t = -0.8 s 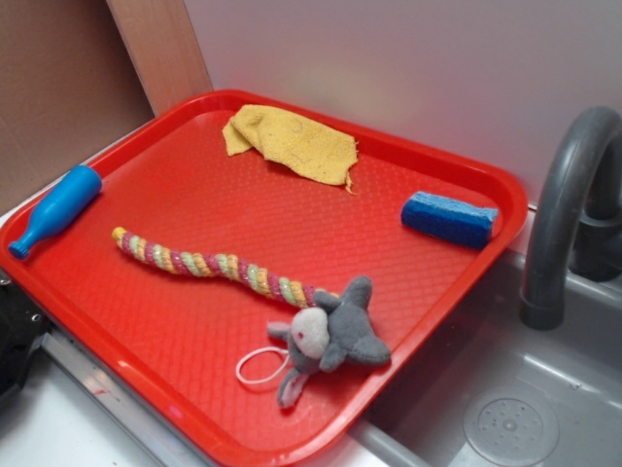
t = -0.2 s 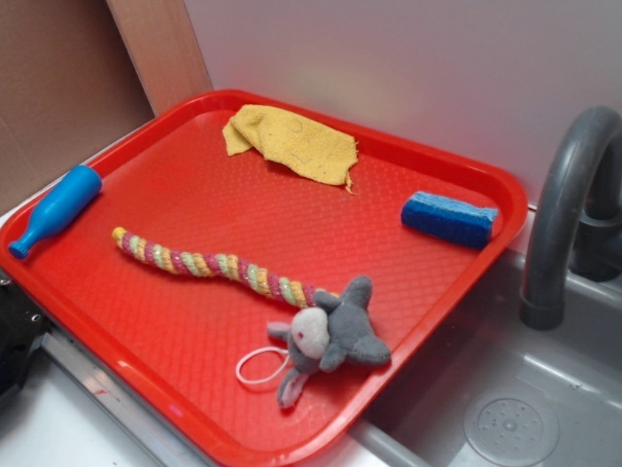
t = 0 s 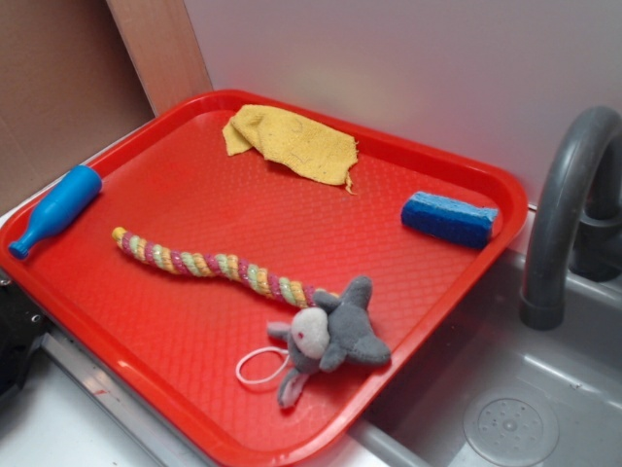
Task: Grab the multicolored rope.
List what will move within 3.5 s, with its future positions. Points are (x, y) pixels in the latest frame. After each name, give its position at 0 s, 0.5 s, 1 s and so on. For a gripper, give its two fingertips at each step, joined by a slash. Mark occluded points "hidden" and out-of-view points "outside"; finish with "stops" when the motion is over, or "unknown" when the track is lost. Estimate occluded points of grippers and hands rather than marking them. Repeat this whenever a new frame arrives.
robot's right gripper: outside (20, 32)/outside (71, 81)/(6, 127) (143, 183)/(83, 231) (161, 222)/(134, 274) (179, 218)/(157, 268) (198, 233)/(176, 285) (193, 243)/(179, 278)

